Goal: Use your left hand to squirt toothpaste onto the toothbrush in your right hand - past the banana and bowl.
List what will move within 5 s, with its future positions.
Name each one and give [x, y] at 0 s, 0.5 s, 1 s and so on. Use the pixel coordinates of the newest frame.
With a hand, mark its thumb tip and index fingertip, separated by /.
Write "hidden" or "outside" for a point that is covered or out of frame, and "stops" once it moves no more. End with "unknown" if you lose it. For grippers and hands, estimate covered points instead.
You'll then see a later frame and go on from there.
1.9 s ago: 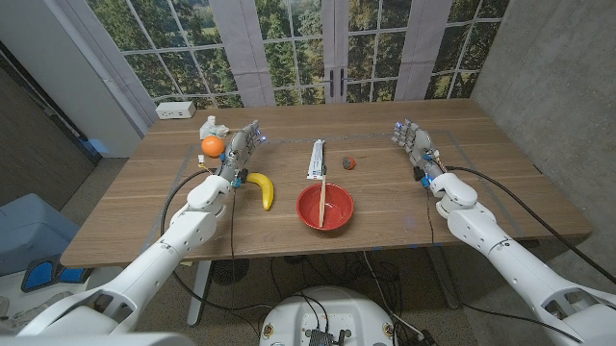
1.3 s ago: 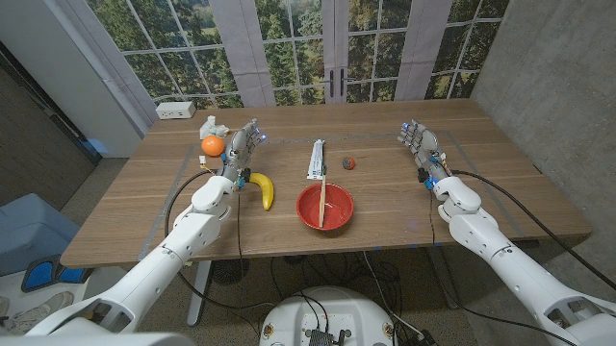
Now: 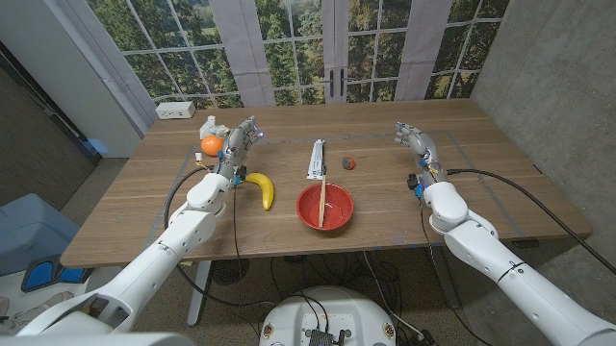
right robot hand: [396, 139]/[398, 125] [392, 141]/[392, 126] [388, 141]/[385, 126] [381, 140]/[380, 128] [373, 137]/[377, 130] [365, 137]/[373, 134] [359, 144]/[369, 138] [353, 150]/[364, 143] [346, 157]/[358, 151] [341, 163]/[352, 158] [338, 170]/[347, 163]

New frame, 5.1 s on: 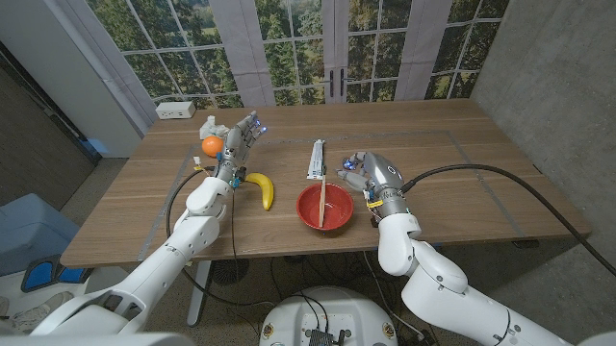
wooden toothbrush: [322, 197] [322, 197] [322, 197] [322, 197] [322, 197] [324, 196] [327, 195] [332, 192] [335, 191] stops
red bowl: [324, 207] [324, 207] [324, 207] [324, 207] [324, 207] [327, 206] [330, 204] [334, 202] stops
left robot hand: [249, 118]/[255, 112] [248, 119]/[254, 114] [247, 120]/[253, 115] [245, 122]/[251, 116] [243, 123]/[249, 117] [241, 122]/[247, 116] [238, 121]/[245, 114] [236, 118]/[243, 111] [234, 117]/[241, 111] [231, 118]/[237, 112] [227, 119]/[234, 113]
right robot hand: [338, 172]/[346, 164] [332, 178]/[342, 171] [326, 184]/[337, 177] [322, 189]/[334, 181] [319, 191]/[330, 185] [318, 193]/[329, 185] [318, 196]/[330, 186] [322, 199]/[335, 187] [327, 201]/[338, 189] stops

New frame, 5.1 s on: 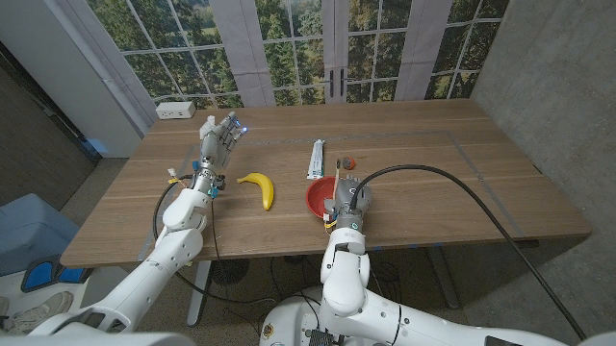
wooden toothbrush: [336, 189] [331, 186] [329, 189] [328, 187] [328, 181] [333, 174] [340, 167] [346, 162] [352, 161] [356, 159] [357, 159]
left robot hand: [226, 119]/[233, 113] [225, 119]/[232, 113] [225, 119]/[232, 113] [226, 118]/[232, 112] [230, 118]/[235, 113] [238, 119]/[240, 114] [249, 119]/[247, 114] [262, 119]/[256, 115] [275, 120]/[266, 115] [286, 120]/[274, 115] [292, 121]/[280, 114]
right robot hand: [326, 200]/[338, 191] [329, 202]/[336, 192] [329, 203]/[336, 194] [327, 199]/[334, 193] [328, 193]/[334, 189] [331, 185]/[337, 183] [338, 180]/[343, 178] [345, 178]/[349, 175] [352, 177]/[355, 174] [356, 176]/[359, 173] [357, 175]/[361, 172]

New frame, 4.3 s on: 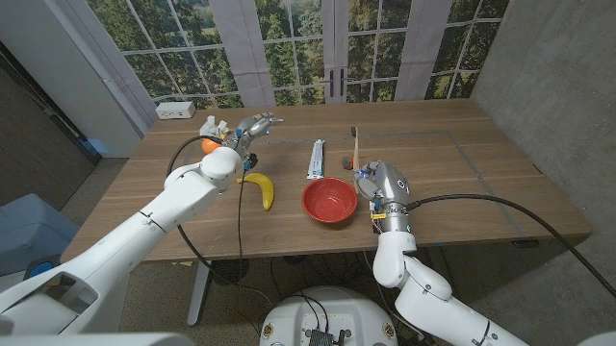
left robot hand: [283, 120]/[272, 115] [290, 121]/[278, 114] [296, 121]/[283, 113] [303, 123]/[287, 114] [308, 128]/[290, 117] [313, 133]/[293, 120] [316, 137]/[296, 127] [320, 141]/[299, 133] [321, 145]/[301, 137] [322, 147]/[303, 140] [322, 149]/[305, 144]

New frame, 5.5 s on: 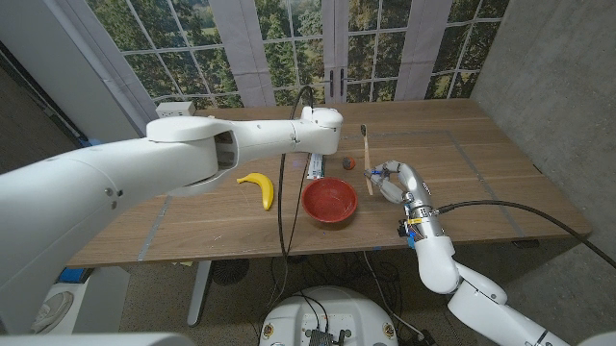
wooden toothbrush: [367, 160] [368, 160] [368, 159] [368, 159] [364, 157] [361, 156] [358, 156] [355, 156] [353, 157] [351, 158] [348, 160]
white toothpaste tube: [316, 160] [316, 160] hidden hidden hidden [312, 151] [307, 146] [302, 139] [297, 133] [292, 126] [289, 120]
left robot hand: [323, 152]/[308, 149] [323, 154]/[311, 152] [322, 154]/[312, 151] [321, 154]/[313, 151] [321, 151]/[313, 146] [316, 148]/[309, 141] [310, 142]/[305, 134] [304, 136]/[300, 126] [299, 130]/[296, 118] [294, 124]/[292, 113] [290, 118]/[287, 109]
right robot hand: [366, 173]/[372, 171] [367, 173]/[372, 171] [367, 173]/[372, 171] [367, 172]/[372, 171] [363, 170]/[370, 169] [361, 169]/[367, 167] [358, 169]/[365, 166] [356, 169]/[362, 166] [354, 168]/[360, 166] [350, 169]/[357, 168] [348, 170]/[354, 170]

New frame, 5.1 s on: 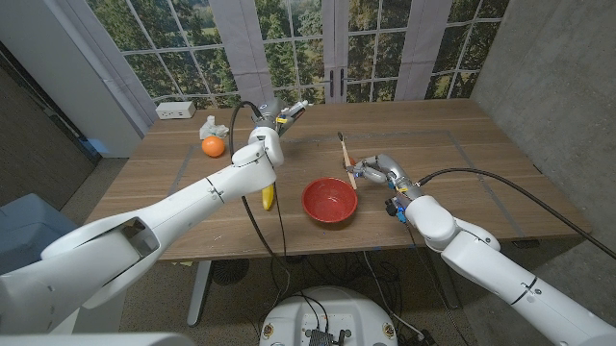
wooden toothbrush: [347, 161] [345, 163] [343, 163] [341, 163] [340, 162] [338, 159] [334, 158] [330, 158] [325, 157] [322, 156] [321, 155]
white toothpaste tube: [289, 119] [285, 112] [283, 103] [281, 94] [280, 89] [278, 85] [280, 84] [283, 83] [286, 86] [287, 91] [288, 95]
left robot hand: [290, 117]/[286, 109] [286, 113]/[283, 101] [282, 108]/[282, 95] [278, 103]/[281, 88] [275, 99]/[278, 81] [272, 95]/[278, 76] [273, 92]/[282, 74] [275, 91]/[285, 74] [278, 92]/[289, 77] [280, 95]/[292, 82] [281, 98]/[294, 86]
right robot hand: [347, 170]/[353, 170] [345, 171]/[351, 172] [343, 171]/[349, 174] [341, 169]/[346, 173] [340, 167]/[344, 172] [338, 164]/[343, 170] [334, 161]/[338, 168] [330, 160]/[332, 167] [326, 158]/[327, 166] [323, 156]/[324, 165] [321, 156]/[321, 164]

